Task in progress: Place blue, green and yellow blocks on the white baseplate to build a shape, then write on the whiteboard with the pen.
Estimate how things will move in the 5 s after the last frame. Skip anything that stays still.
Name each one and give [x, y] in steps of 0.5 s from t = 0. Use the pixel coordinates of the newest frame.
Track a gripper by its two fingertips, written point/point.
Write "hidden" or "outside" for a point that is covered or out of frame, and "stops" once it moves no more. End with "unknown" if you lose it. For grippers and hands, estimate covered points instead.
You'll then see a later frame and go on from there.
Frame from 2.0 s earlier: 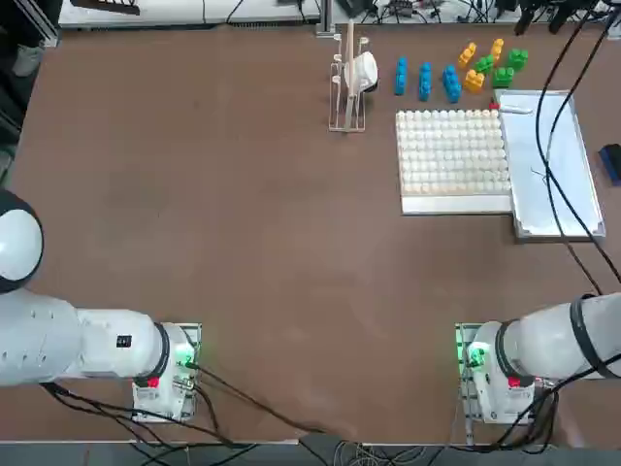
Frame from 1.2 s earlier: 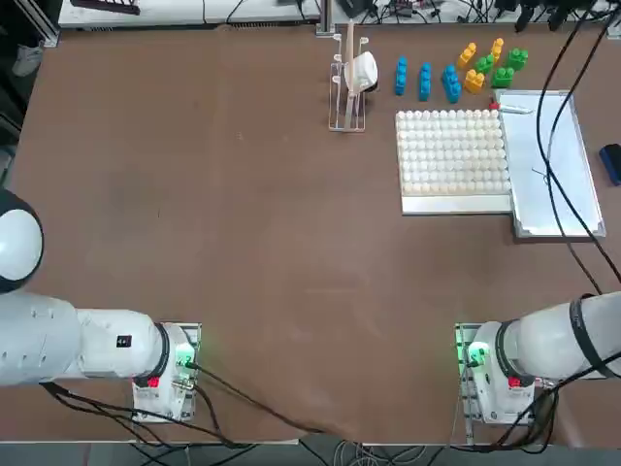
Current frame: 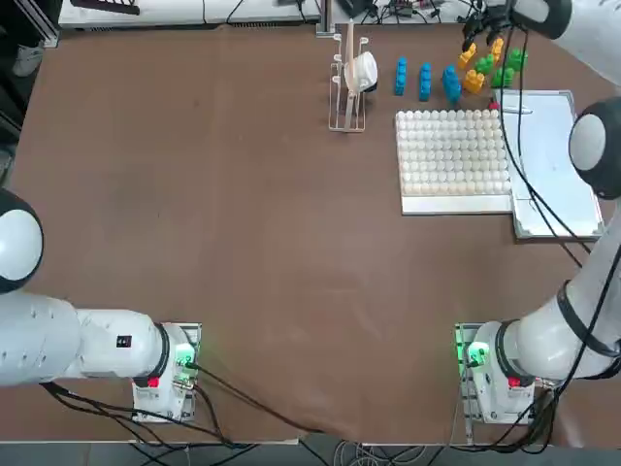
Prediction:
blue three-stud block: [451, 84] [451, 84] [451, 84] [451, 84] [451, 84] [451, 84] [452, 84] [454, 82] [458, 73] [463, 63] [470, 63]
right black gripper: [465, 50]/[489, 46] [451, 58]/[474, 51] [447, 67]/[468, 62] [445, 77]/[464, 71] [443, 83]/[461, 76] [444, 84]/[461, 77] [445, 85]/[460, 78] [447, 83]/[461, 77] [451, 72]/[466, 68] [456, 62]/[470, 60] [464, 60]/[478, 62]

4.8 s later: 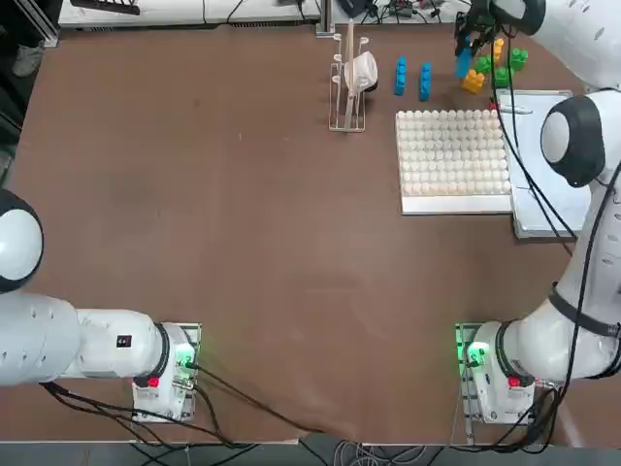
blue three-stud block: [465, 58] [475, 67] [482, 82] [478, 113] [470, 137] [465, 158] [467, 170] [467, 175] stops
right black gripper: [458, 56]/[473, 55] [469, 64]/[483, 69] [477, 77]/[489, 86] [476, 106]/[485, 118] [470, 130]/[477, 146] [467, 150]/[472, 166] [468, 162]/[473, 178] [469, 168]/[473, 184] [469, 170]/[472, 186] stops

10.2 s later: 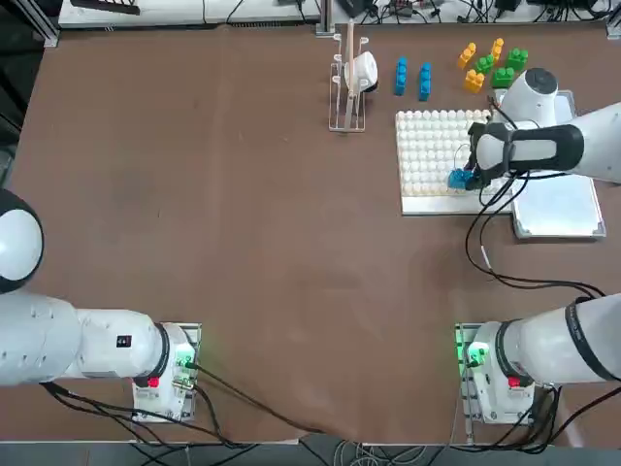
right black gripper: [467, 172]/[467, 189] [467, 174]/[467, 191] [467, 175]/[468, 192] [466, 176]/[467, 193] [466, 177]/[466, 194] [466, 178]/[466, 194] [466, 178]/[466, 194] [461, 171]/[466, 195] [462, 149]/[473, 176] [463, 125]/[482, 149] [456, 99]/[479, 116]

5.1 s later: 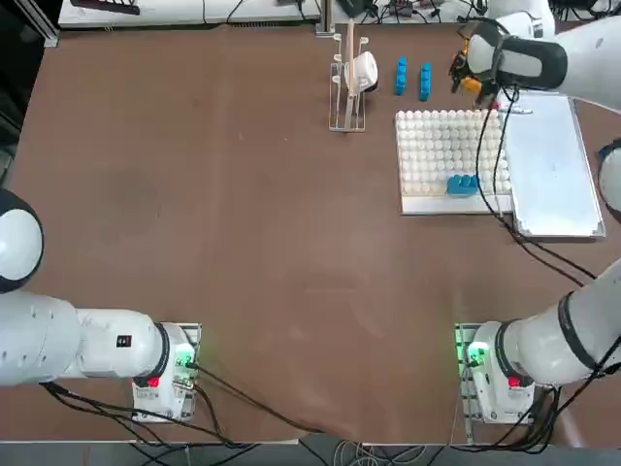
right black gripper: [453, 92]/[477, 107] [437, 81]/[462, 86] [436, 72]/[461, 77] [442, 69]/[467, 71] [455, 71]/[477, 66] [460, 75]/[479, 63] [464, 83]/[478, 65] [464, 84]/[479, 67] stops

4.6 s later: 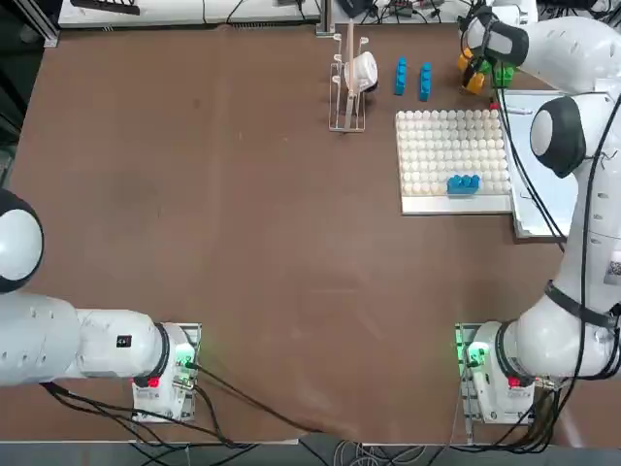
yellow two-stud block: [474, 82] [474, 82] [473, 83] [471, 84] [471, 81] [470, 66] [470, 60] [469, 63] [465, 83] [465, 110] [460, 133]
right black gripper: [465, 86]/[478, 70] [465, 86]/[478, 71] [465, 84]/[476, 72] [464, 83]/[474, 73] [465, 79]/[474, 69] [465, 60]/[475, 55] [466, 51]/[478, 50] [466, 52]/[479, 53] [459, 74]/[473, 75] [460, 101]/[474, 102] [455, 125]/[468, 126]

